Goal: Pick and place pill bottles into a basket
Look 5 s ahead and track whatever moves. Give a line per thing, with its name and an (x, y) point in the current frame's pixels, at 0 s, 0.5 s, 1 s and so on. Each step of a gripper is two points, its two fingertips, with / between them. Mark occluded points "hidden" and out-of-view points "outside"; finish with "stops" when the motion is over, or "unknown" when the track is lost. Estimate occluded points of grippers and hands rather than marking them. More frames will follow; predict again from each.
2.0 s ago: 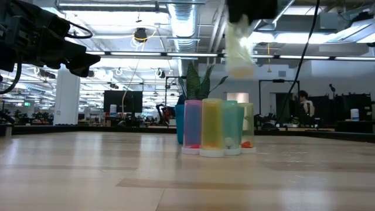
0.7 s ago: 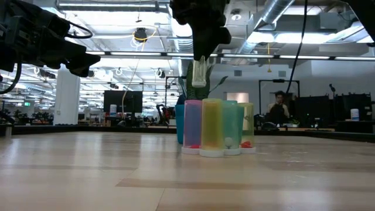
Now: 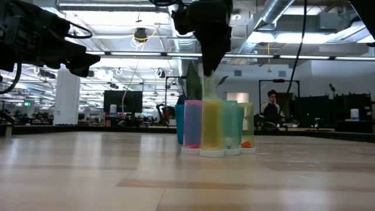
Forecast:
pale translucent pill bottle: (210, 88) (202, 86) (199, 88) (191, 88) (188, 89) (188, 89) (187, 90) (187, 90) hidden hidden hidden
robot's right gripper: (206, 75)/(208, 77) (200, 74)/(201, 76) (197, 78)/(198, 79) (185, 76)/(188, 79) (186, 77)/(189, 79) (186, 77)/(188, 79) (185, 77)/(188, 79) (186, 90)/(189, 91) (191, 102)/(194, 103) (191, 103)/(193, 105) (191, 112)/(193, 113)

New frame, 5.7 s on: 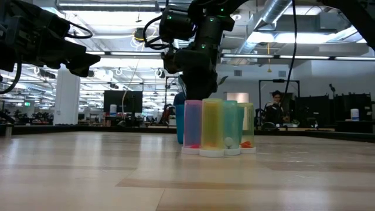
robot's right gripper: (189, 115)/(191, 117) (189, 116)/(191, 117) (187, 116)/(191, 118) (191, 102)/(194, 104) (229, 60)/(228, 67) (254, 84)/(254, 92) (278, 102)/(274, 108) (267, 106)/(260, 110) (253, 122)/(248, 125) (254, 122)/(248, 125) (252, 120)/(245, 125)

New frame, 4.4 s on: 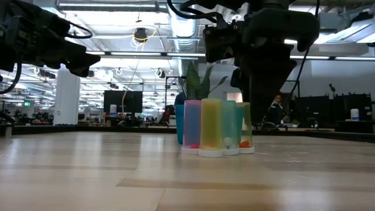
yellow bottle with orange pills: (244, 128) (244, 128) (244, 128) (246, 126) (255, 114) (251, 96) (233, 88) (225, 97) hidden hidden hidden
robot's right gripper: (254, 122)/(249, 125) (253, 121)/(246, 125) (248, 119)/(242, 124) (248, 120)/(243, 123) (260, 120)/(256, 123) (254, 74)/(252, 80) (234, 90)/(234, 92) (227, 96)/(226, 98) (225, 109)/(223, 110) (225, 115)/(223, 115) (225, 115)/(223, 115)

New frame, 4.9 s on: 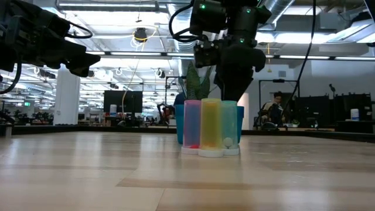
robot's right gripper: (225, 115)/(223, 115) (225, 115)/(223, 115) (225, 117)/(223, 118) (225, 117)/(223, 118) (225, 117)/(223, 118) (225, 117)/(223, 118) (222, 116)/(219, 117) (210, 113)/(208, 114) (206, 77)/(204, 80) (217, 74)/(212, 77) (242, 79)/(233, 81)

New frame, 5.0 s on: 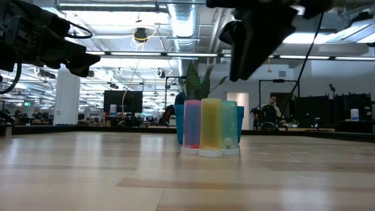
robot's right gripper: (242, 79)/(233, 81) (249, 96)/(240, 95) (240, 103)/(228, 100) (240, 107)/(226, 104) (242, 106)/(228, 103) (240, 118)/(227, 114) (239, 118)/(224, 113) (232, 117)/(218, 112) (230, 116)/(220, 113) (230, 115)/(221, 113) (237, 85)/(229, 85)

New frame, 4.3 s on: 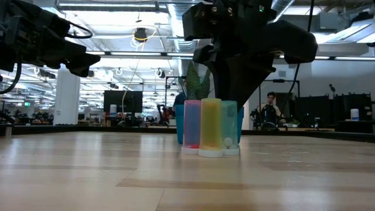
pale yellow pill bottle: hidden hidden hidden (213, 63) (207, 73) (200, 83) (193, 101) (192, 109) hidden hidden hidden
robot's right gripper: (229, 116)/(221, 113) (233, 100)/(225, 99) (239, 58)/(231, 59) (215, 54)/(211, 55) (204, 65)/(202, 65) (202, 75)/(199, 75) (195, 92)/(192, 91) (193, 100)/(189, 99) (194, 106)/(190, 105) (191, 109)/(187, 108) (190, 112)/(186, 111)

